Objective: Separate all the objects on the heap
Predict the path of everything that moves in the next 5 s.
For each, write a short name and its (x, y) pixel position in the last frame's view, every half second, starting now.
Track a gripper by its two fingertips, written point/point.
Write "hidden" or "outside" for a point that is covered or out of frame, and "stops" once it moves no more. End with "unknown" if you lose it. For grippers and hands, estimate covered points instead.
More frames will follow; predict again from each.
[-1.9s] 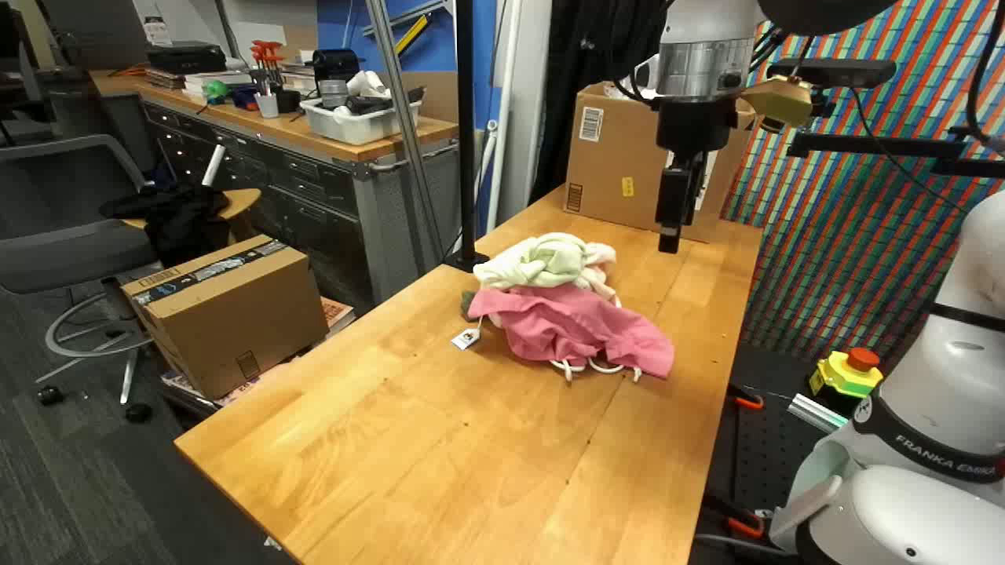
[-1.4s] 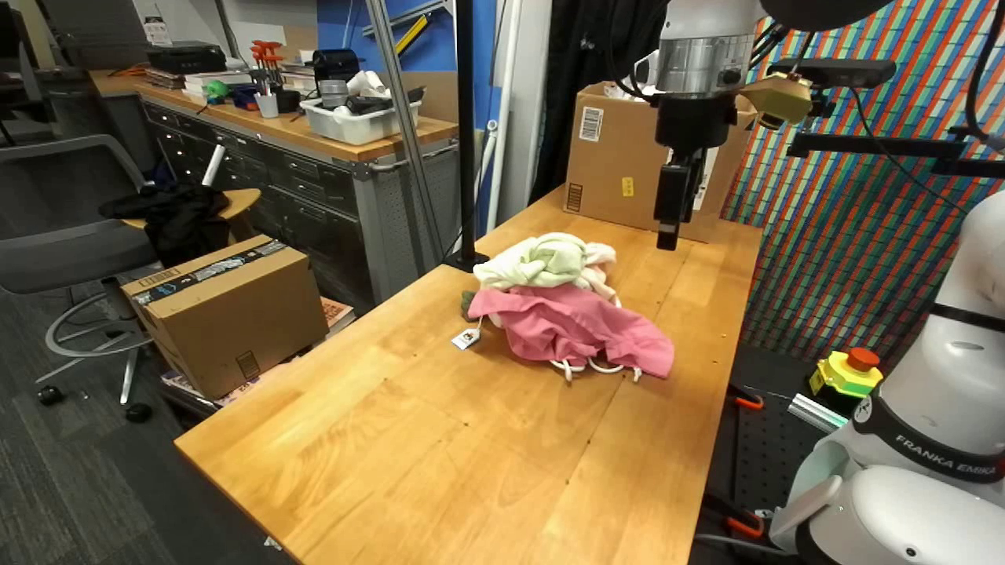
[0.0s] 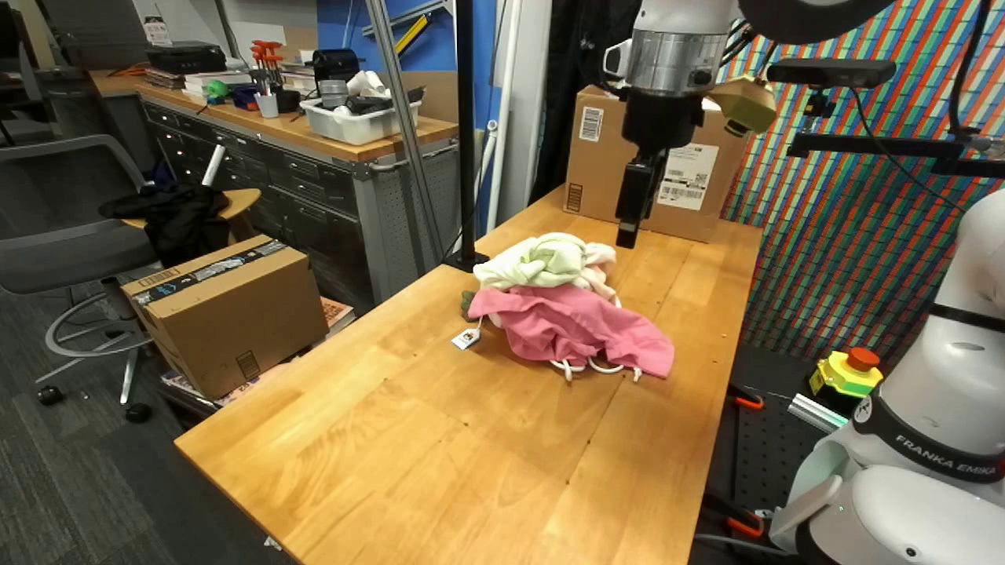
light green cloth: (534, 264) (534, 264) (534, 264) (534, 264) (534, 264) (533, 263) (529, 260) (524, 247) (531, 223) (558, 206) (535, 257)
gripper: (641, 215)/(627, 244) (584, 237)/(569, 270) (554, 243)/(538, 277) (549, 229)/(529, 263) (553, 234)/(531, 267) (552, 241)/(534, 265) (546, 248)/(542, 253) (537, 219)/(535, 222) (546, 174)/(544, 176) (570, 139)/(568, 142) (558, 164)/(556, 167)

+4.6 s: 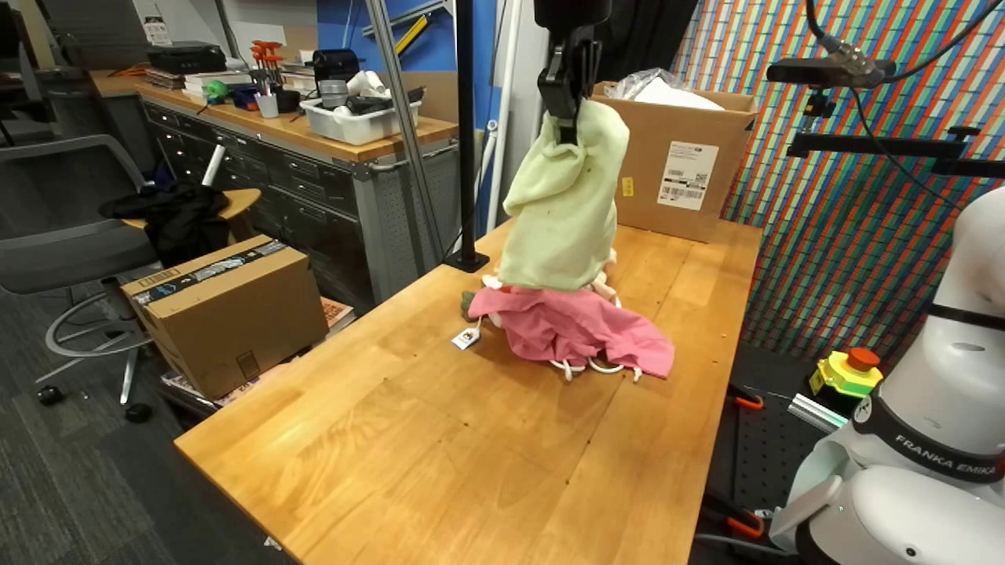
light green cloth: (564, 202) (528, 270) (492, 338) (439, 363) (384, 382) (329, 401) (331, 420) stops
gripper: (573, 138)/(571, 141) (552, 178)/(551, 182) (503, 262)/(503, 267) (401, 300)/(398, 304) (328, 315)/(322, 318) (329, 287)/(300, 300) (439, 276)/(396, 318) (530, 252)/(499, 296) (567, 253)/(538, 291) (580, 265)/(551, 300) (585, 234)/(551, 261)

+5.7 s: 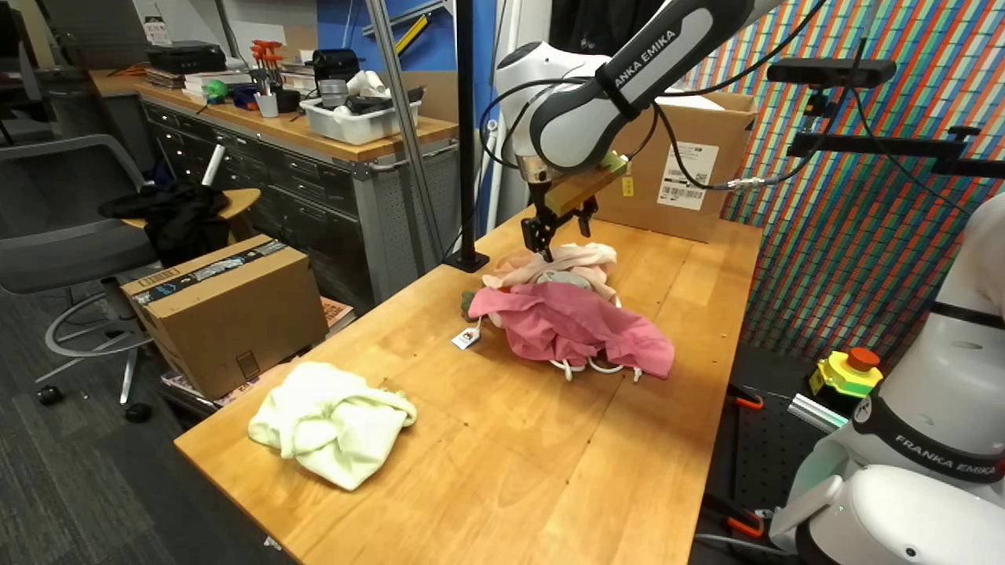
pale peach cloth: (556, 268) (556, 268) (556, 268) (556, 268) (556, 269) (556, 270) (554, 263) (555, 235) (556, 195) (561, 166) (564, 157)
gripper: (585, 234)/(552, 259) (591, 230)/(562, 256) (594, 246)/(562, 268) (596, 257)/(555, 273) (600, 265)/(557, 273) (588, 273)/(569, 275) (578, 266)/(572, 267) (579, 200)/(573, 200) (581, 149)/(576, 147) (587, 122)/(582, 121) (585, 112)/(580, 110)

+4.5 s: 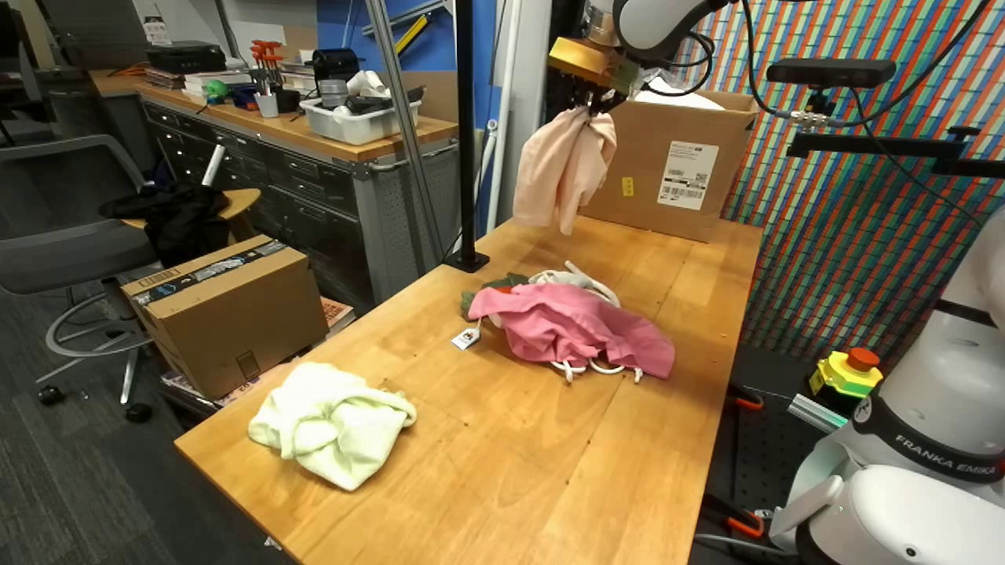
pale peach cloth: (562, 165) (564, 157) (570, 157) (567, 196) (565, 224) stops
gripper: (588, 121)/(583, 119) (584, 113)/(580, 110) (589, 111)/(585, 108) (593, 127)/(568, 114) (588, 168)/(547, 157) (598, 218)/(552, 214) (609, 272)/(565, 284) (617, 301)/(586, 331) (590, 299)/(572, 339) (562, 297)/(543, 336) (554, 288)/(532, 326)

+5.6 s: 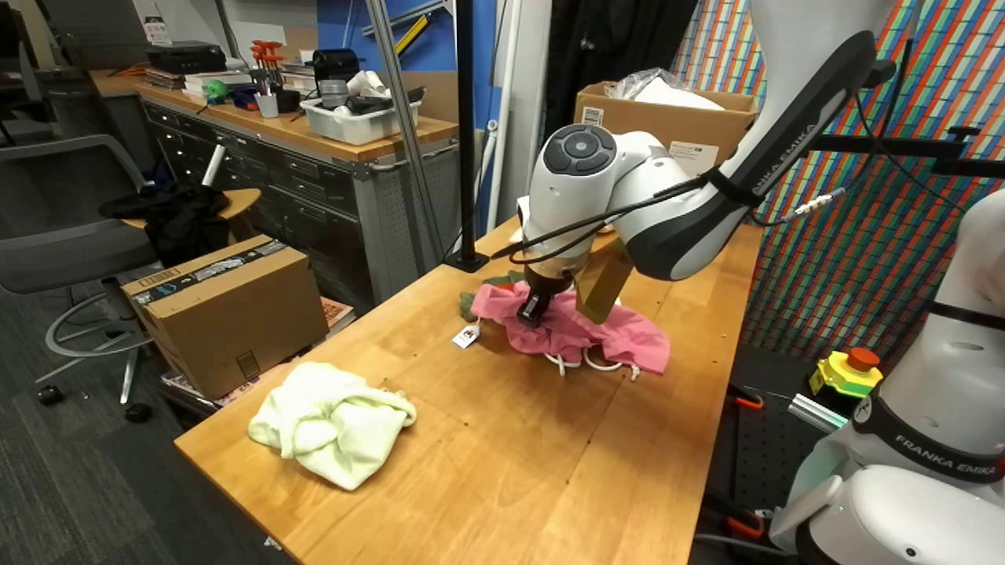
bright pink cloth: (572, 326) (571, 317) (562, 267) (582, 203) (622, 185) (659, 189) (679, 191) (699, 194) (706, 196) (678, 245) (678, 245)
gripper: (545, 301)/(532, 323) (542, 302)/(538, 307) (543, 233)/(538, 238) (569, 162)/(563, 164) (613, 150)/(606, 151) (657, 149)/(650, 150) (683, 138)/(676, 139) (705, 133)/(698, 134) (712, 132)/(705, 133) (726, 128)/(693, 133) (696, 141)/(651, 152)

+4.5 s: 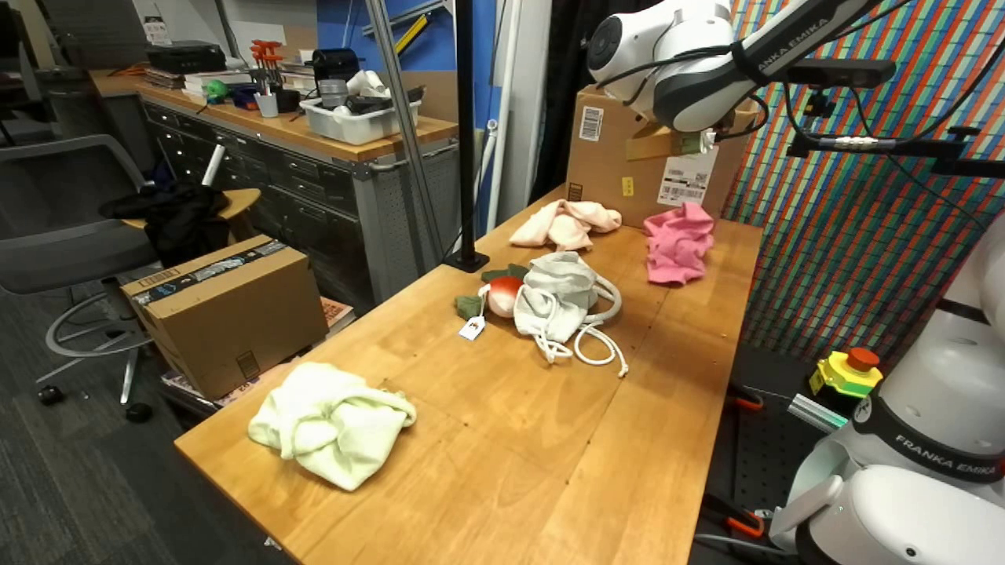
gripper: (725, 128)/(694, 133) (700, 139)/(655, 150) (656, 179)/(612, 194) (633, 211)/(592, 232) (601, 237)/(567, 264) (588, 268)/(566, 299) (580, 268)/(559, 296) (575, 263)/(552, 290) (572, 274)/(556, 292) (565, 284)/(562, 288) (560, 254)/(556, 257)

